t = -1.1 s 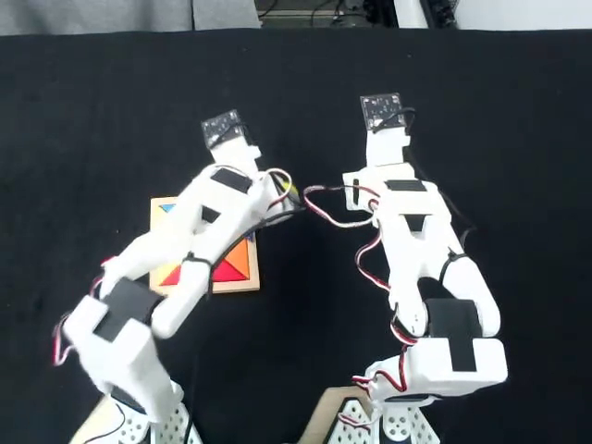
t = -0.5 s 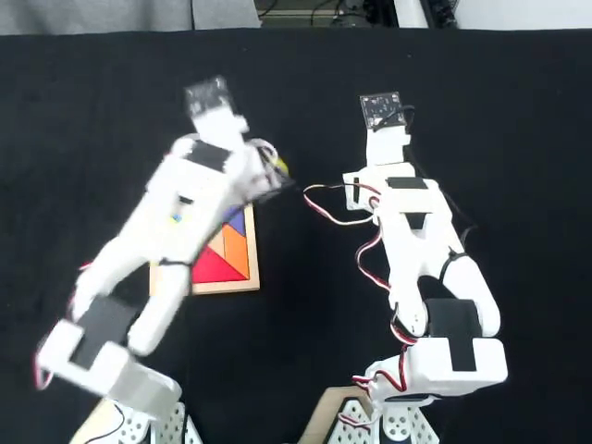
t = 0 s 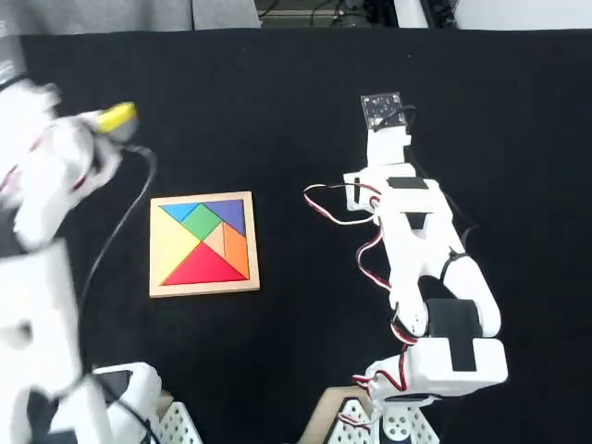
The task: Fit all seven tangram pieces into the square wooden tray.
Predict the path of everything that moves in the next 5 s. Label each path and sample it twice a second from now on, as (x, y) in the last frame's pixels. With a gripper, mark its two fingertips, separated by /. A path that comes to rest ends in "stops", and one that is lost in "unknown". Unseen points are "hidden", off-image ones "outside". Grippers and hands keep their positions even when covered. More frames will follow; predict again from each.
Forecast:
left gripper: (63, 115)/(133, 105) (9, 137)/(90, 122) (11, 197)/(99, 185) (13, 257)/(108, 247) (50, 269)/(134, 264) (110, 221)/(165, 217) (104, 237)/(150, 227) (108, 262)/(134, 255) (116, 286)/(127, 285) (118, 294)/(127, 294) (118, 294)/(128, 294)
right gripper: (381, 194)/(374, 194) (407, 135)/(400, 135) (433, 198)/(425, 198) (459, 262)/(451, 262) (459, 280)/(451, 280) (414, 212)/(407, 213) (391, 223)/(385, 223) (379, 255)/(372, 255) (381, 289)/(373, 289) (384, 300)/(376, 300) (384, 300)/(376, 300)

